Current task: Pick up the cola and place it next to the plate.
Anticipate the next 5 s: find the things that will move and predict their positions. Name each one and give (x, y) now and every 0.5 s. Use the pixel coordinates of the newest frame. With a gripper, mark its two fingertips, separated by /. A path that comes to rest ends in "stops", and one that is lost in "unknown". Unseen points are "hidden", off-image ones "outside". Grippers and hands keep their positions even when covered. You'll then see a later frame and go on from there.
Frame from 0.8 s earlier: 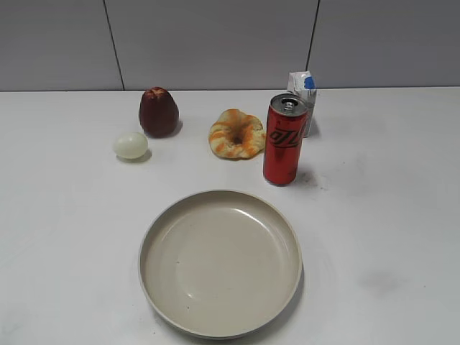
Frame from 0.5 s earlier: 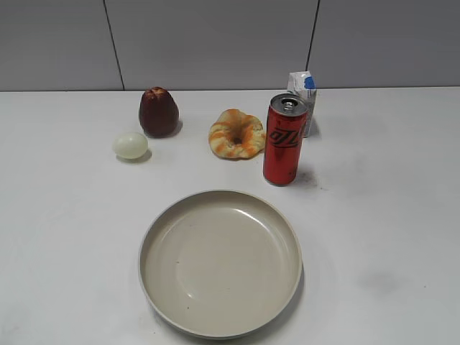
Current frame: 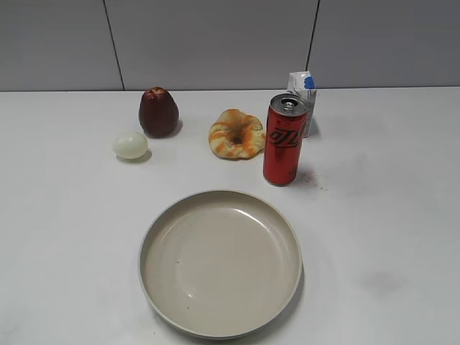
red cola can: (285, 139) (285, 139) (285, 139) (285, 139) (285, 139) (281, 139) (281, 138) (282, 138) (282, 138) (280, 140) (202, 79)
robot's left gripper: outside outside outside (210, 13)/(249, 25) (279, 83)/(315, 99) (282, 96)/(316, 112) (283, 92)/(315, 108) (276, 86)/(310, 105) (276, 101)/(305, 118) (279, 105)/(305, 120) (218, 9)/(249, 25)

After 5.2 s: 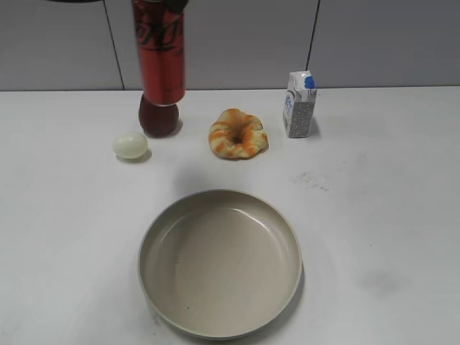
red cola can: (160, 46) (98, 114) (85, 180) (95, 213) (101, 218) stops
robot's left gripper: outside/(178, 10) (83, 69)/(116, 85) (63, 135)/(98, 149) (68, 164)/(103, 177) (78, 181)/(111, 193) (69, 158)/(114, 174) outside outside stops

